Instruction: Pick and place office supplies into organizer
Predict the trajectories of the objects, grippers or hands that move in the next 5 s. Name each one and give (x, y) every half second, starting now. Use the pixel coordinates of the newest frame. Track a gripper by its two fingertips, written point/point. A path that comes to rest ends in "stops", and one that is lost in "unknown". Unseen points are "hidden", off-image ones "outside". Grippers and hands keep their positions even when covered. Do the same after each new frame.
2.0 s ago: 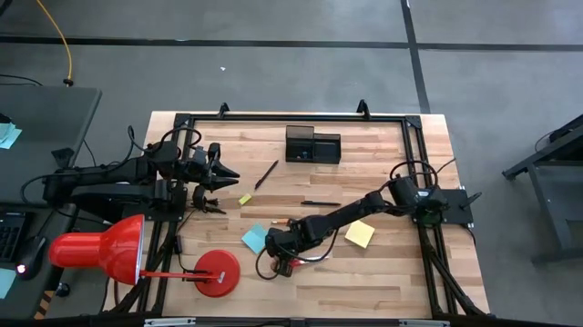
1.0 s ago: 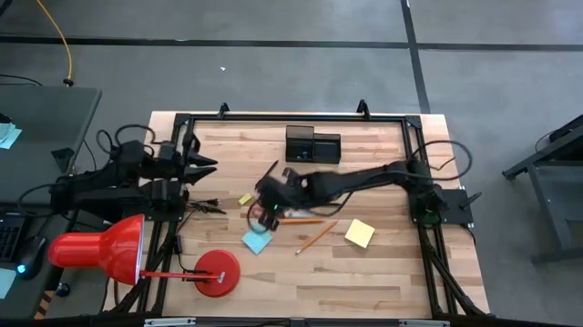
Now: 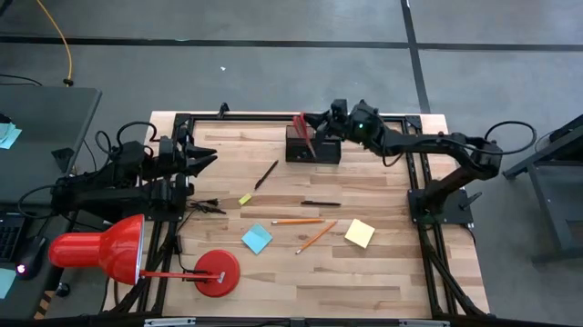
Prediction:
red-handled scissors: (303, 133) (306, 113) (294, 109) (290, 116) (285, 123) (276, 130) (260, 137) (244, 145) stops
robot's left gripper: (218, 152)/(218, 156) (219, 148)/(220, 152) (219, 147)/(220, 151) (220, 148)/(221, 151) (221, 148)/(221, 151) (221, 148)/(222, 152) (221, 149)/(222, 153) (221, 149)/(222, 152) (216, 143)/(218, 146) (207, 147)/(209, 150) (222, 144)/(224, 147)
robot's right gripper: (304, 114)/(304, 114) (306, 101)/(306, 101) (293, 97)/(293, 97) (284, 107)/(284, 107) (283, 108)/(284, 107) (282, 116)/(283, 115) (281, 120)/(282, 119) (265, 146)/(265, 144) (263, 146)/(263, 143) (257, 159)/(258, 158) (279, 130)/(277, 128)

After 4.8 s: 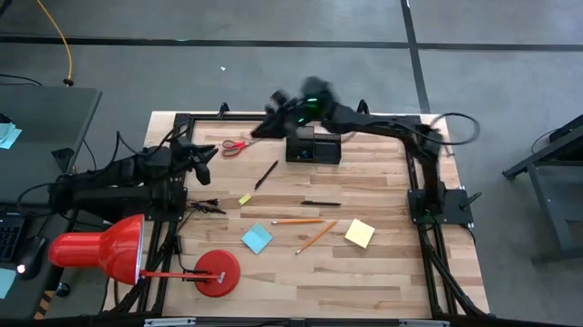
robot's left gripper: (217, 146)/(219, 149) (229, 149)/(232, 152) (234, 141)/(237, 144) (233, 146)/(234, 149) (231, 146)/(231, 149) (229, 144)/(229, 148) (227, 143)/(228, 146) (229, 149)/(229, 152) (229, 150)/(229, 151) (228, 145)/(229, 150) (226, 151)/(227, 159)
robot's right gripper: (255, 136)/(253, 134) (309, 143)/(308, 141) (337, 149)/(335, 147) (336, 156)/(334, 154) (335, 156)/(333, 154) stops

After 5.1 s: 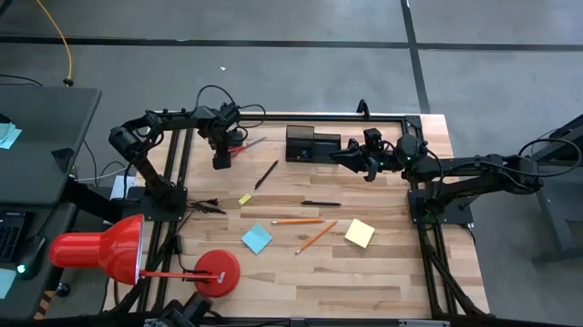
red-handled scissors: (240, 148) (240, 149) (240, 149) (240, 149) (240, 149) (240, 142) (242, 140) (250, 132) (267, 122) (284, 119) (290, 119)
robot's left gripper: (226, 151)/(227, 159) (228, 154)/(228, 160) (228, 148)/(228, 153) (226, 152)/(226, 158) (226, 154)/(226, 156) (228, 147)/(228, 147) (229, 148)/(229, 148) (242, 133)/(242, 133) (241, 128)/(241, 128) (261, 117)/(261, 117) (260, 109)/(260, 109)
robot's right gripper: (331, 156)/(330, 154) (330, 157)/(329, 155) (330, 157)/(329, 155) (330, 157)/(329, 155) (330, 155)/(329, 154) (330, 155)/(329, 154) (330, 151)/(329, 150) (332, 141)/(332, 140) (353, 126)/(351, 124) (361, 125)/(359, 122) (359, 126)/(356, 124)

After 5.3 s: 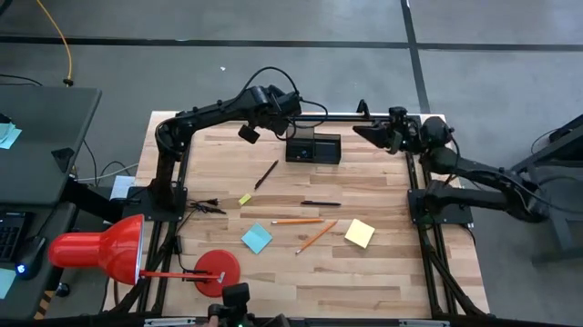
red-handled scissors: (290, 121) (299, 147) (312, 183) (316, 184) (317, 185) (318, 185) (322, 189) (324, 195) (325, 190) (324, 172) (319, 151)
robot's left gripper: (260, 114)/(260, 114) (276, 134)/(276, 134) (294, 168)/(294, 168) (297, 172)/(297, 172) (299, 174)/(299, 174) (299, 174)/(299, 174) (305, 178)/(305, 178) (310, 178)/(310, 178) (317, 178)/(316, 180) (335, 163)/(335, 163) (300, 152)/(300, 152)
robot's right gripper: (355, 128)/(353, 127) (358, 138)/(359, 137) (350, 156)/(351, 154) (337, 175)/(337, 173) (323, 182)/(323, 180) (317, 184)/(318, 182) (317, 186)/(317, 184) (318, 192)/(318, 192) (318, 182)/(318, 182) (321, 171)/(321, 171) (319, 151)/(319, 151)

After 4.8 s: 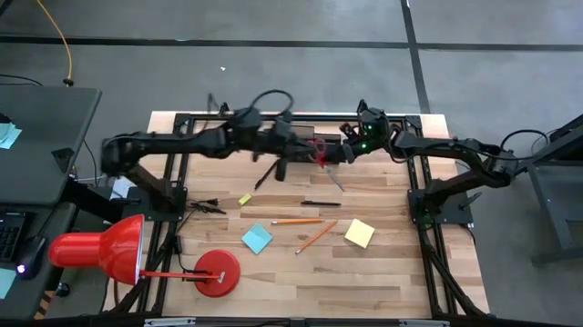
red-handled scissors: (323, 162) (313, 136) (304, 120) (297, 112) (295, 108) (296, 110) (295, 120) (297, 125) (296, 128) stops
robot's left gripper: (316, 152)/(316, 152) (287, 150)/(287, 150) (283, 155)/(282, 155) (283, 158)/(283, 158) stops
robot's right gripper: (321, 159)/(321, 159) (313, 133)/(313, 133) (301, 109)/(302, 109) (293, 110)/(293, 110) (290, 107)/(290, 107) (294, 112)/(294, 112) (291, 119)/(291, 119) (295, 128)/(295, 128) (293, 135)/(295, 132) (294, 140)/(298, 133) (292, 142)/(297, 132)

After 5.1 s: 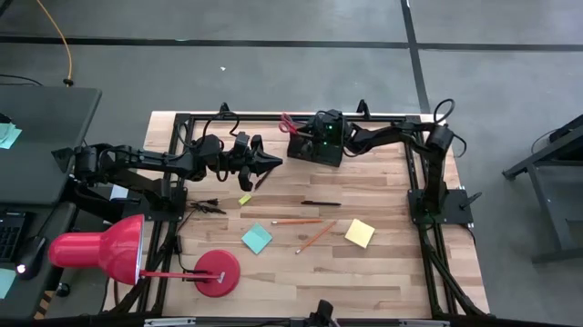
robot's left gripper: (283, 162)/(283, 162) (282, 163)/(282, 164) (283, 166)/(283, 166) (284, 163)/(284, 167) (284, 160)/(284, 165) (283, 163)/(283, 168) (244, 133)/(245, 136) (230, 130)/(231, 133) (232, 135)/(232, 137) stops
robot's right gripper: (291, 142)/(296, 132) (292, 138)/(298, 128) (300, 137)/(305, 126) (319, 171)/(324, 162) (324, 197)/(327, 185) (324, 190)/(332, 180) (324, 187)/(332, 178) (317, 204)/(323, 193) stops

